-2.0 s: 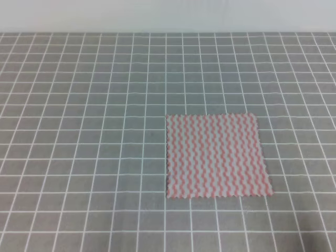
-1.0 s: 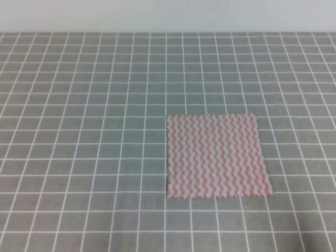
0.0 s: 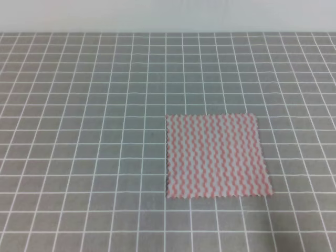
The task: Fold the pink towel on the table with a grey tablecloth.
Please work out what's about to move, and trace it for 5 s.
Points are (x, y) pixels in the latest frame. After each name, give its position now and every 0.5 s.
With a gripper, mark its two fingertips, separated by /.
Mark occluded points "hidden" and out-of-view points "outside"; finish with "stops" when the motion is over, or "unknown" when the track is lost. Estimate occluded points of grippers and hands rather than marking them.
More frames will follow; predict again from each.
left gripper: outside outside outside outside (140, 156)/(137, 141) (141, 154)/(138, 139) (142, 151)/(139, 137) (143, 151)/(140, 136) (143, 151)/(140, 137) (140, 169)/(144, 149) (142, 194)/(155, 172)
right gripper: outside outside outside outside (273, 176)/(288, 187) (264, 175)/(277, 189) (255, 174)/(265, 190) (251, 174)/(262, 191) (250, 173)/(265, 190) (247, 161)/(260, 178) (245, 150)/(257, 166)

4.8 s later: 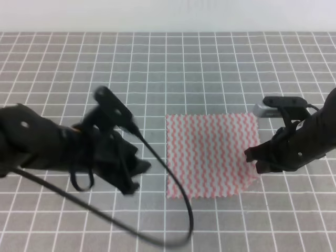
pink zigzag towel: (213, 155) (211, 153) (209, 150) (209, 149) (209, 148) (208, 148) (208, 148) (208, 148) (209, 147) (209, 146) (210, 144)
left gripper: (138, 187)/(150, 166) (149, 204)/(161, 181) (160, 222)/(173, 196) (169, 225)/(181, 199) (177, 229)/(189, 202) (180, 229)/(191, 201) (179, 227)/(189, 197) (178, 226)/(186, 194) (179, 223)/(185, 188) (183, 214)/(187, 181) (182, 207)/(184, 174)
right gripper: (245, 154)/(257, 170) (244, 145)/(255, 160) (242, 136)/(254, 150) (242, 133)/(253, 147) (242, 130)/(253, 144) (242, 128)/(253, 142) stops

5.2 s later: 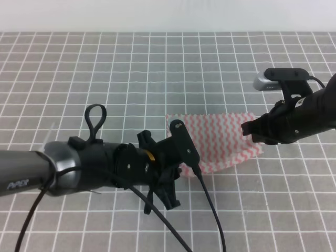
pink zigzag towel: (211, 143) (213, 142) (213, 142) (214, 141) (215, 139) (215, 137) (214, 136) (215, 136) (215, 134) stops
left gripper: (179, 204)/(182, 171) (184, 191)/(186, 157) (189, 186)/(189, 155) (192, 178)/(191, 150) (192, 166)/(190, 138) (190, 156)/(188, 128) (188, 157)/(186, 130) (187, 155)/(185, 128) (183, 152)/(181, 126) (185, 150)/(183, 125) (186, 150)/(184, 125)
right gripper: (242, 127)/(254, 140) (242, 131)/(254, 144) (243, 130)/(255, 143) (242, 130)/(254, 142) (241, 127)/(254, 138) (240, 125)/(254, 134) (240, 120)/(255, 129) (239, 123)/(254, 132) (238, 121)/(254, 129) (239, 116)/(254, 125) (239, 116)/(255, 125)

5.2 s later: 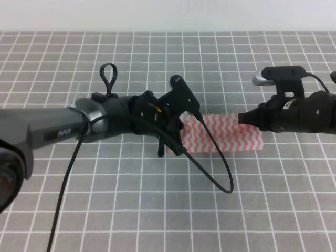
left gripper: (186, 151)/(184, 125) (185, 146)/(183, 121) (184, 145)/(183, 120) (181, 146)/(180, 120) (179, 144)/(178, 119) (182, 135)/(180, 112) (186, 121)/(184, 101) (190, 115)/(188, 99) (191, 138)/(190, 124) (185, 147)/(185, 132) (185, 146)/(186, 132)
right gripper: (238, 118)/(255, 125) (238, 115)/(255, 124) (238, 115)/(254, 124) (238, 118)/(254, 126) (238, 118)/(255, 127) (238, 117)/(255, 127) (239, 117)/(255, 126) (239, 117)/(255, 126) (239, 118)/(255, 126) (242, 119)/(257, 128) (243, 120)/(255, 133)

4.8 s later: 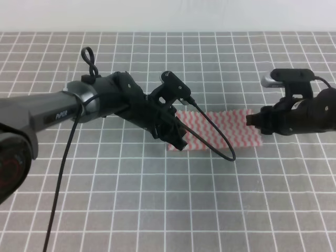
pink zigzag towel: (213, 131) (213, 131) (213, 131) (213, 131) (213, 131) (213, 131) (212, 130) (207, 130) (202, 130) (197, 131) (193, 131)
left gripper: (185, 146)/(186, 132) (185, 146)/(186, 132) (185, 146)/(186, 132) (185, 146)/(186, 132) (185, 146)/(186, 132) (185, 146)/(186, 132) (185, 146)/(186, 132) (185, 146)/(186, 132) (185, 148)/(185, 133) (170, 133)/(175, 121) (151, 115)/(158, 106)
right gripper: (247, 119)/(261, 132) (238, 122)/(246, 135) (235, 121)/(242, 136) (238, 121)/(247, 136) (237, 121)/(247, 136) (239, 125)/(250, 140) (237, 121)/(251, 137) (228, 106)/(236, 120) (215, 107)/(222, 122) (209, 102)/(213, 116) (195, 109)/(197, 123)

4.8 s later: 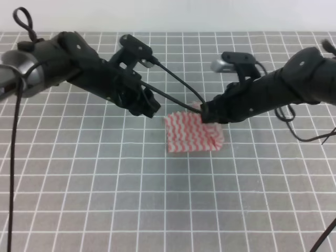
pink zigzag towel: (194, 131) (192, 132) (187, 132) stops
left gripper: (153, 115)/(160, 106) (148, 114)/(154, 106) (148, 115)/(154, 107) (148, 115)/(154, 107) (149, 116)/(155, 108) (155, 118)/(160, 112) (168, 129)/(171, 122) (165, 149)/(168, 143) (165, 149)/(169, 143) (161, 136)/(166, 130) (167, 142)/(172, 135)
right gripper: (201, 107)/(203, 121) (185, 113)/(187, 127) (169, 124)/(171, 138) (165, 128)/(164, 142) (169, 123)/(167, 136) (177, 112)/(177, 124) (179, 108)/(179, 120) (189, 89)/(188, 101) (197, 106)/(198, 120) (203, 109)/(200, 124) (207, 124)/(206, 141)

